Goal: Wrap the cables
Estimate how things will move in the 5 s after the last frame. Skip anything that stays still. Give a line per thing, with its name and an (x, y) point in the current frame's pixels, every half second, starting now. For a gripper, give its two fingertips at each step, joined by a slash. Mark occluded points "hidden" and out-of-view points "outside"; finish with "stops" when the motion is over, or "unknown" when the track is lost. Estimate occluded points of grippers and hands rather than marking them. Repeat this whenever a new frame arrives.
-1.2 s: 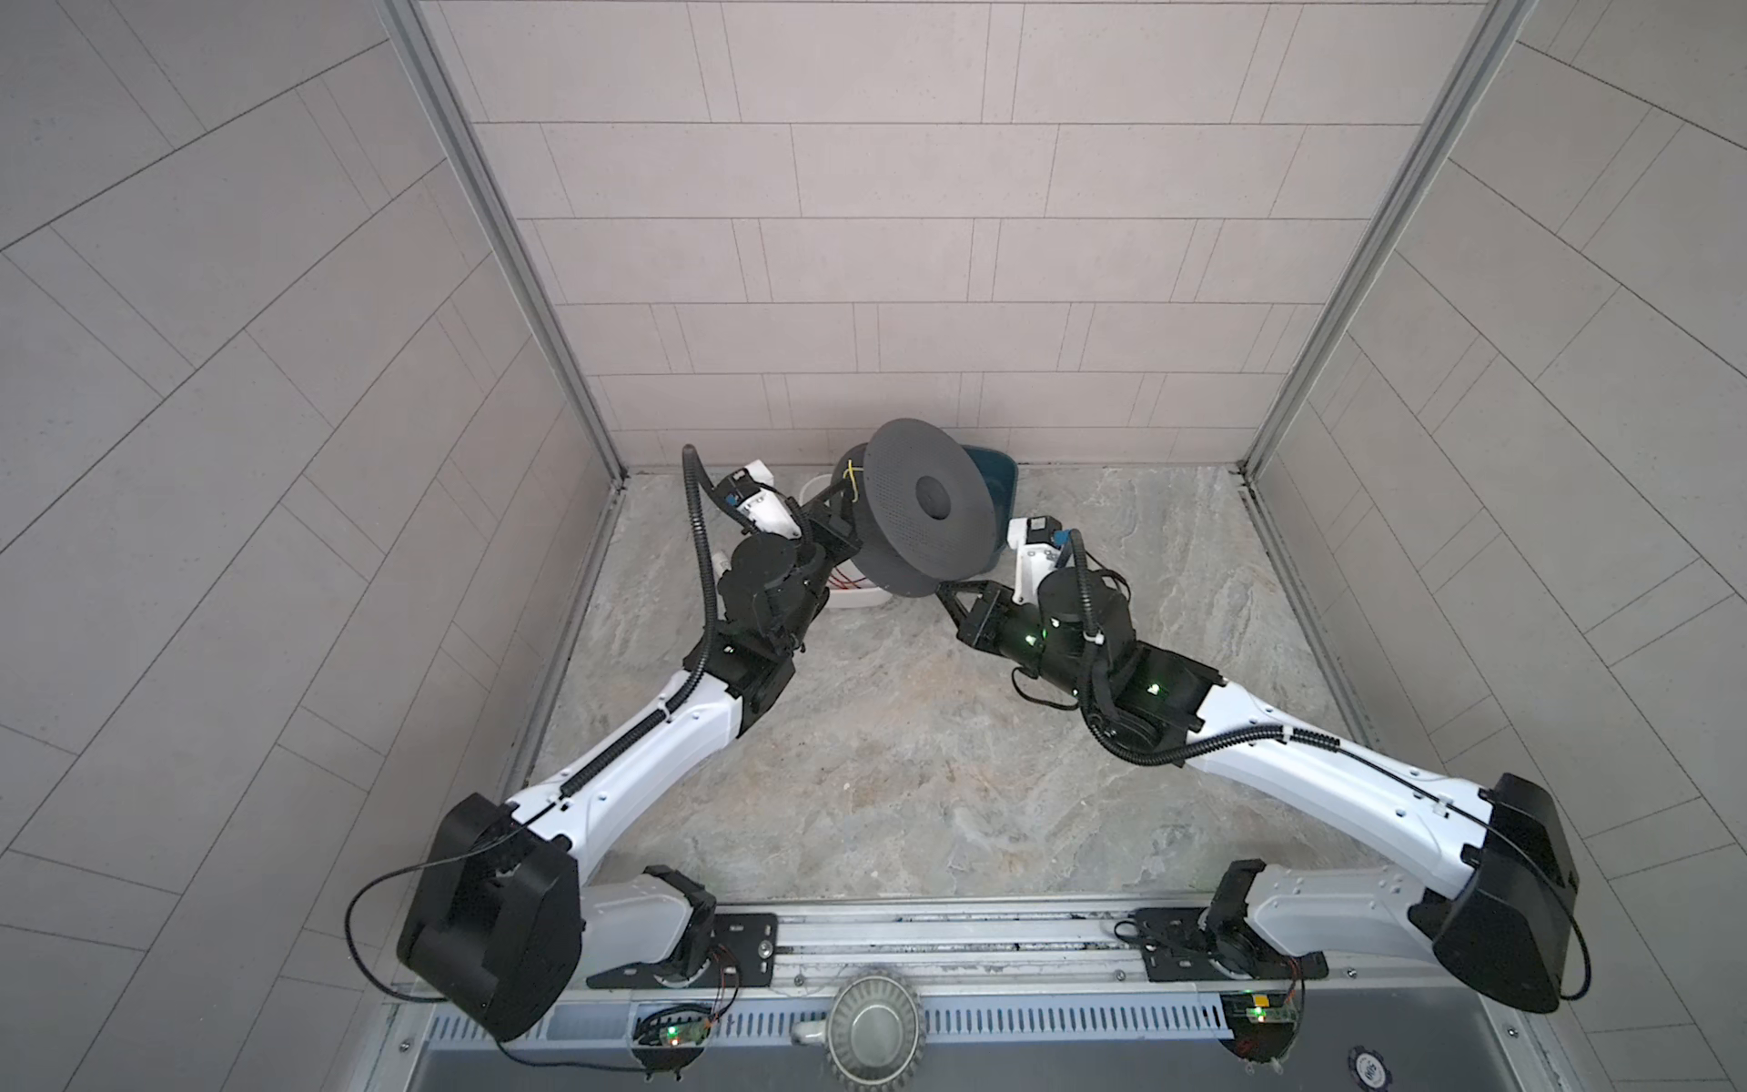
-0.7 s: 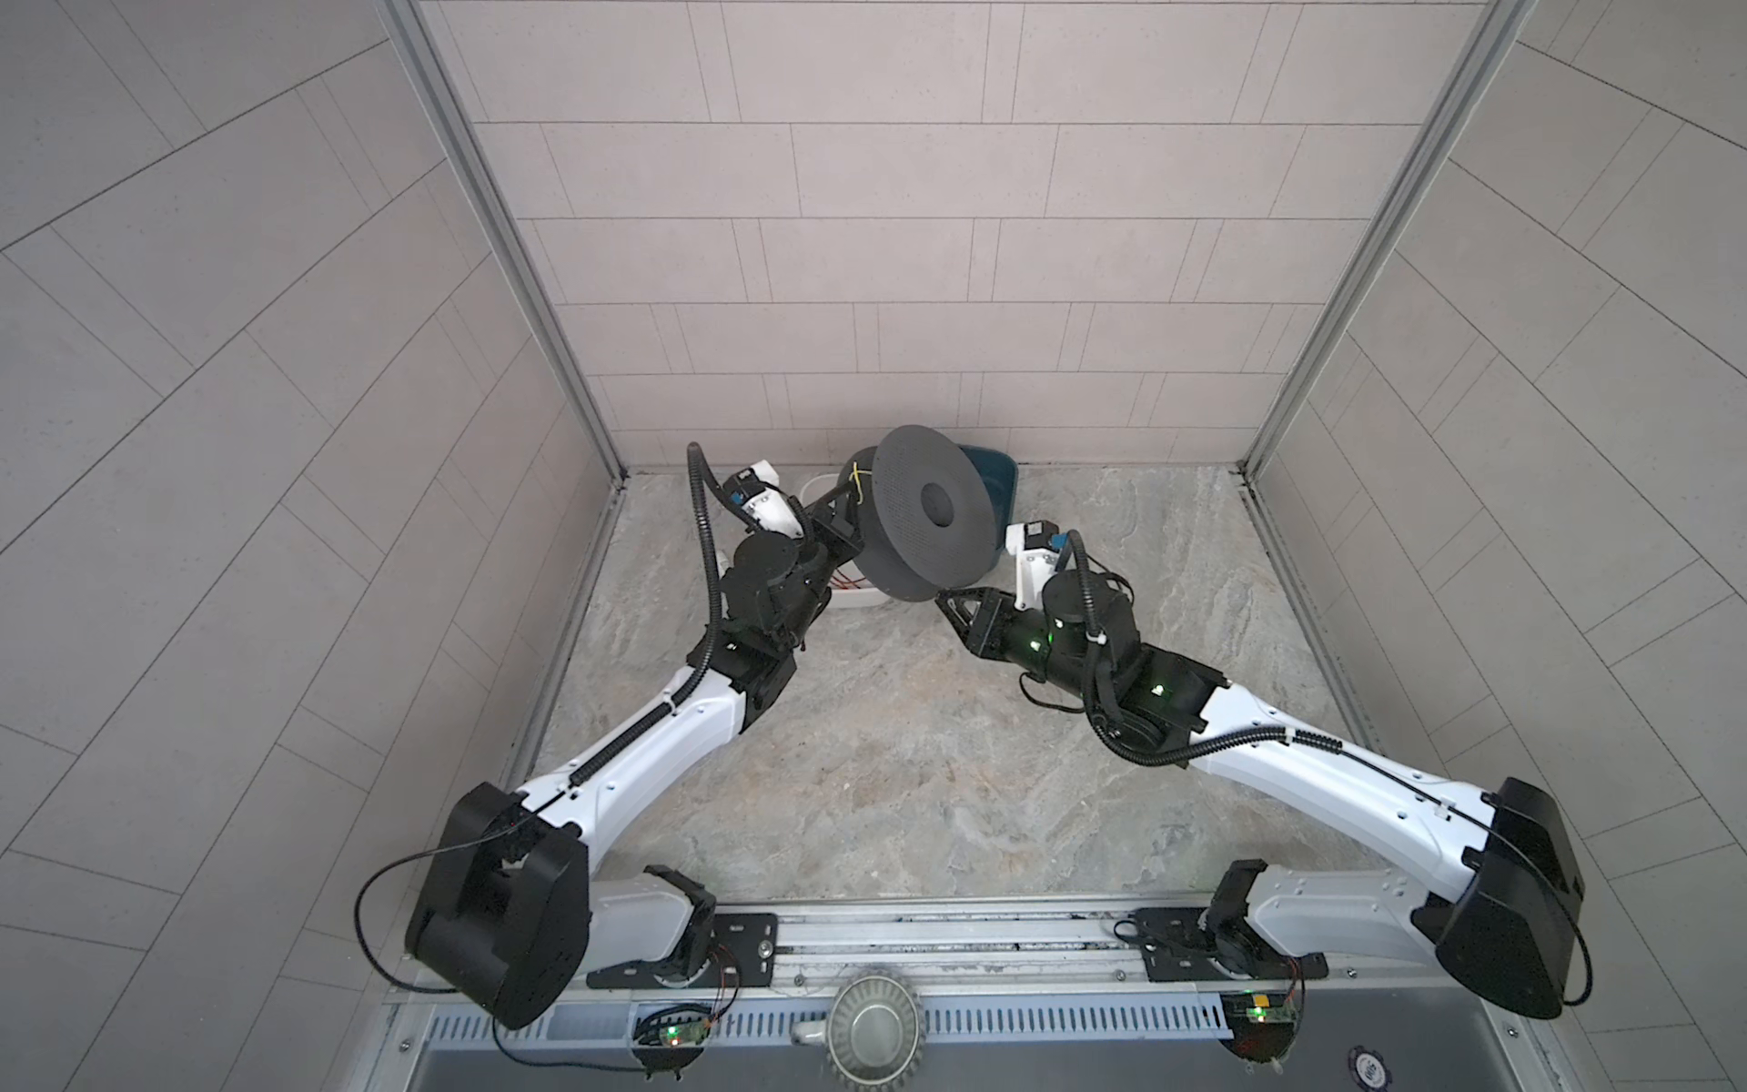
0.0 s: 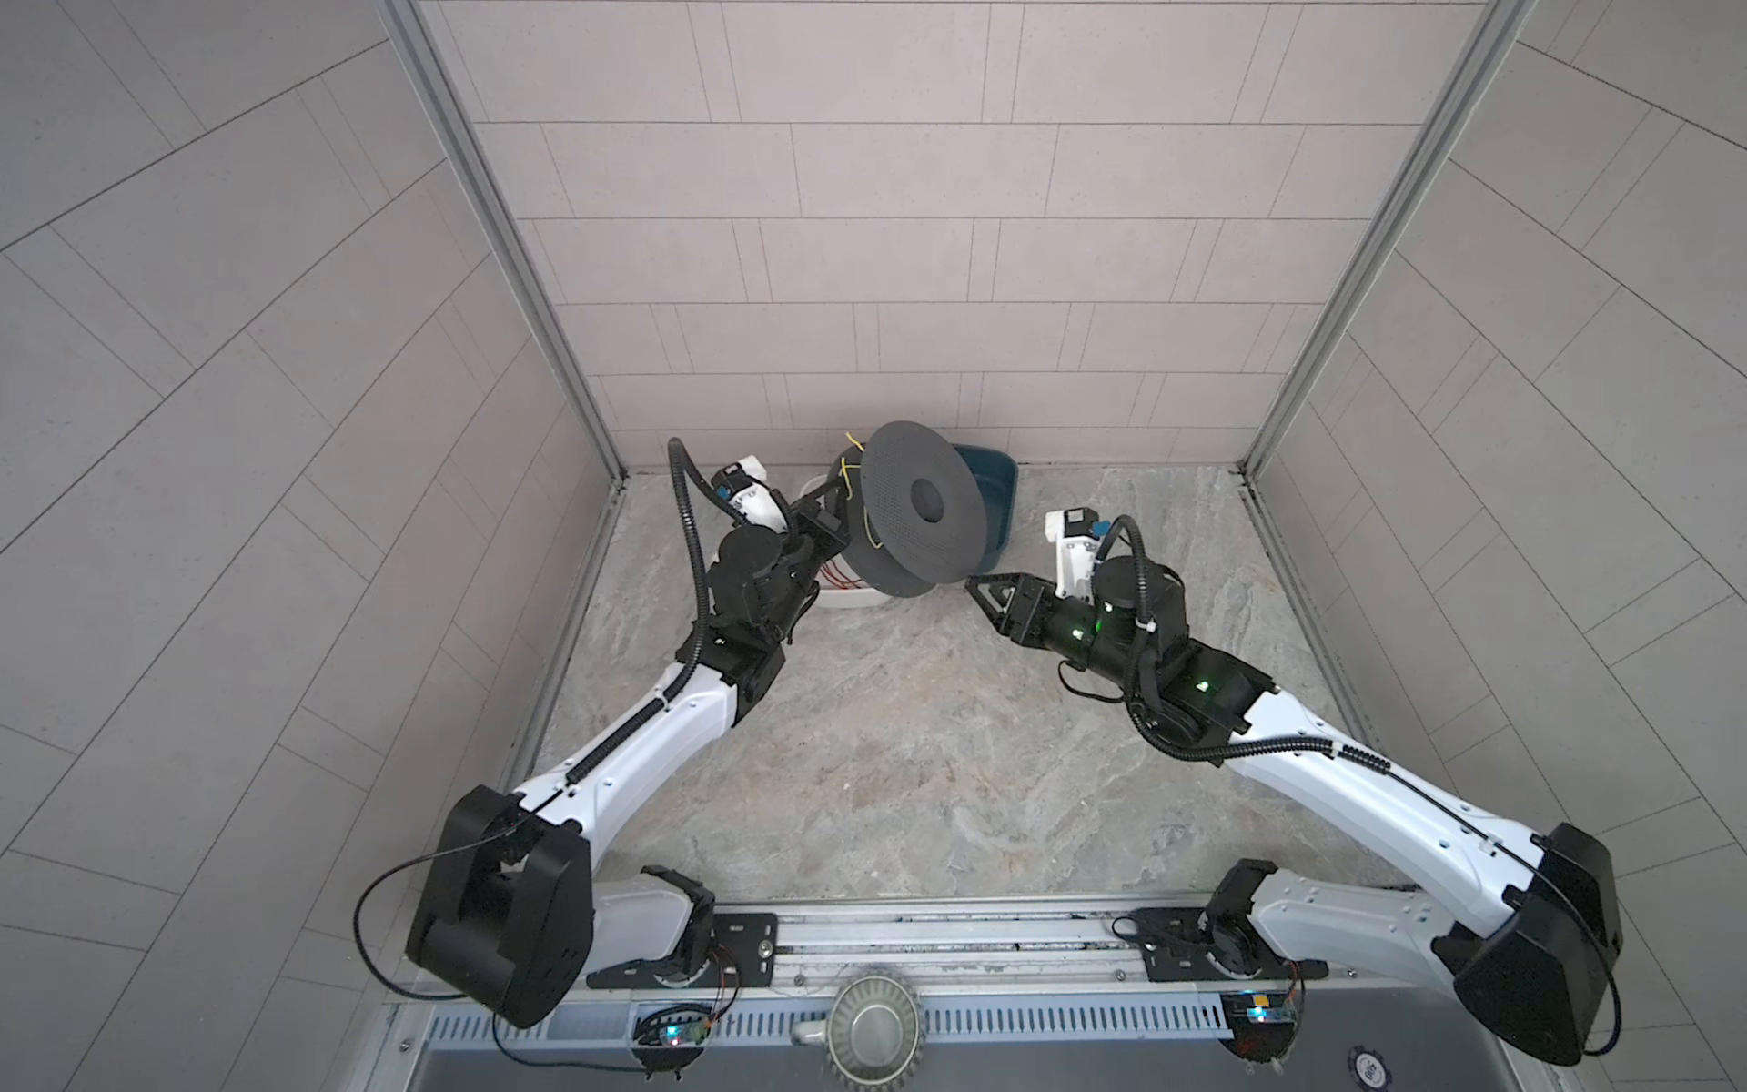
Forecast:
gray cable spool: (909, 508) (909, 500) (928, 502) (931, 494) (929, 494) (950, 516) (985, 551) (992, 620) (990, 648) (986, 657) (987, 665)
right gripper: (966, 579)/(969, 590) (1021, 538)/(1021, 549) (1002, 513)/(1005, 527) (996, 500)/(1002, 513) (996, 492)/(1000, 505) (1012, 505)/(1014, 518) (1037, 532)/(1040, 543) (1044, 598)/(1047, 609) (1040, 628)/(1043, 639) (1038, 639)/(1041, 650) (1041, 652)/(1043, 663)

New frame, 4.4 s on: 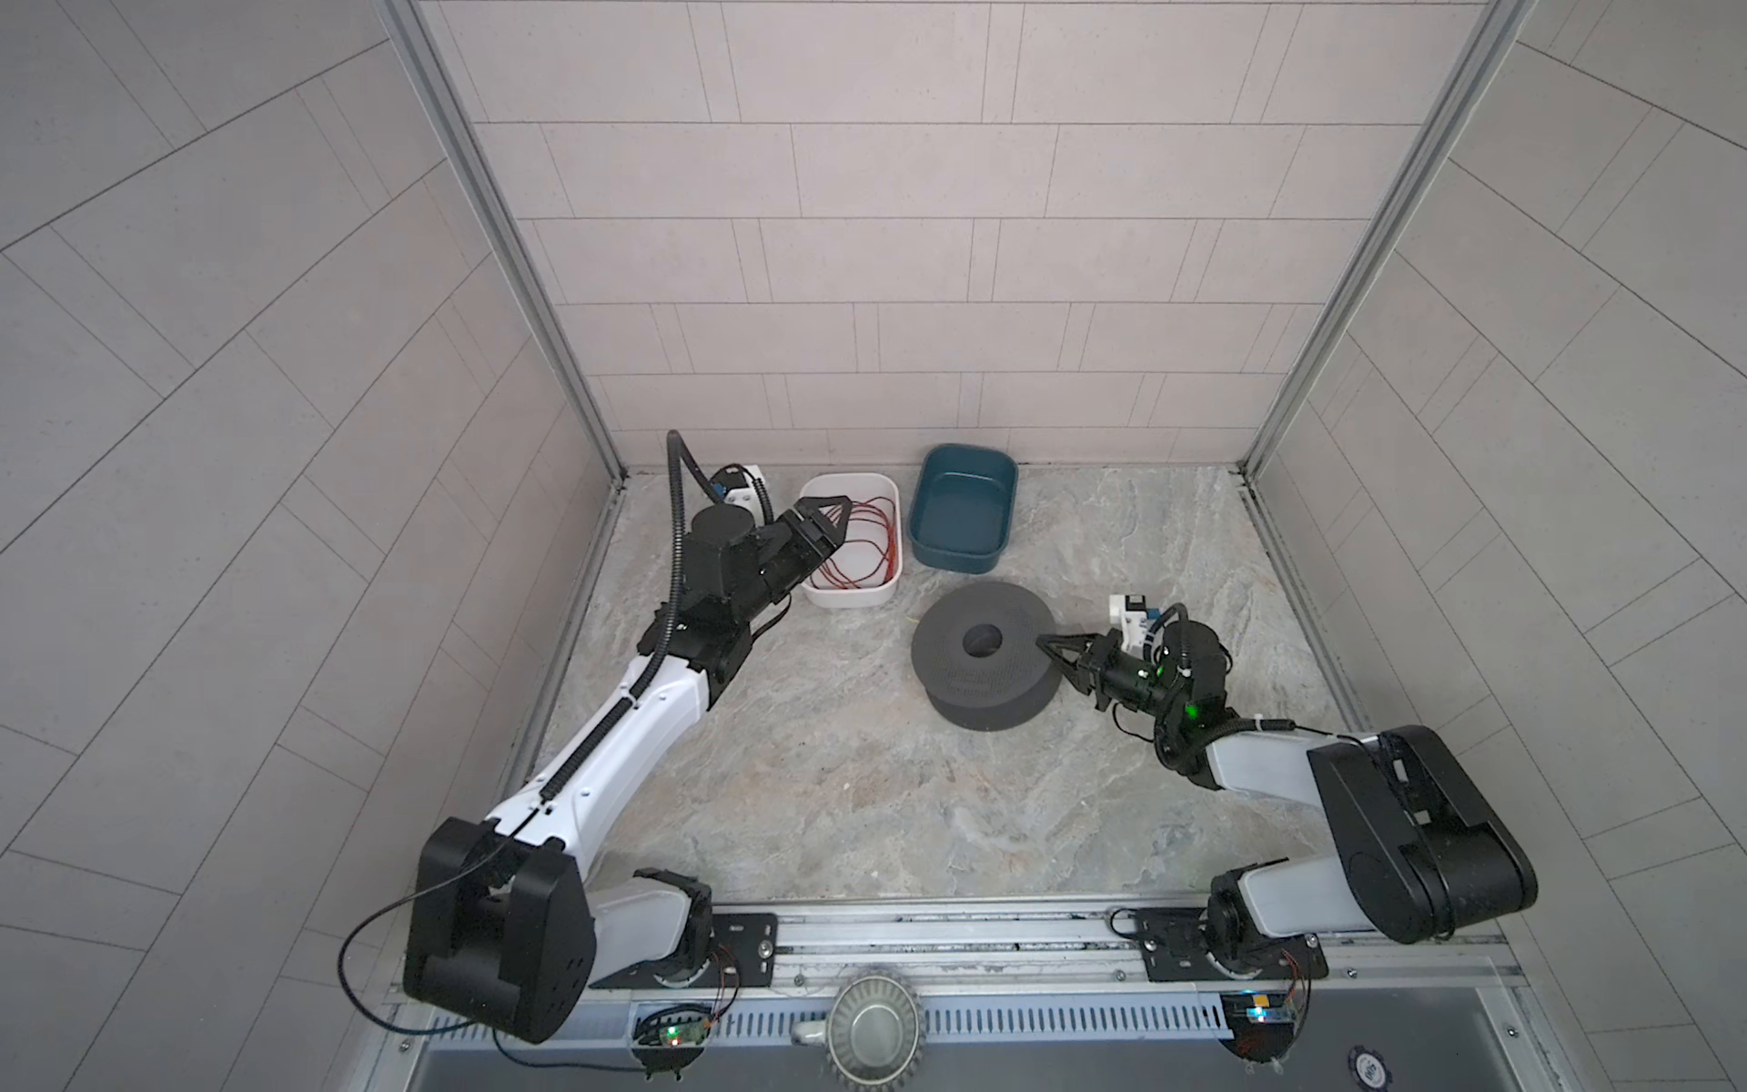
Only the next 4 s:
left gripper: (846, 497)/(849, 513) (845, 498)/(848, 515) (843, 500)/(846, 516) (815, 487)/(823, 519) (779, 486)/(794, 531) (756, 562)/(767, 603) (751, 628)/(753, 665) stops
right gripper: (1037, 636)/(1040, 647) (1040, 650)/(1043, 661) (1043, 663)/(1045, 674) (1078, 621)/(1085, 645) (1115, 579)/(1121, 616) (1127, 599)/(1126, 637) (1130, 631)/(1127, 670) (1131, 624)/(1129, 663) (1133, 614)/(1130, 652)

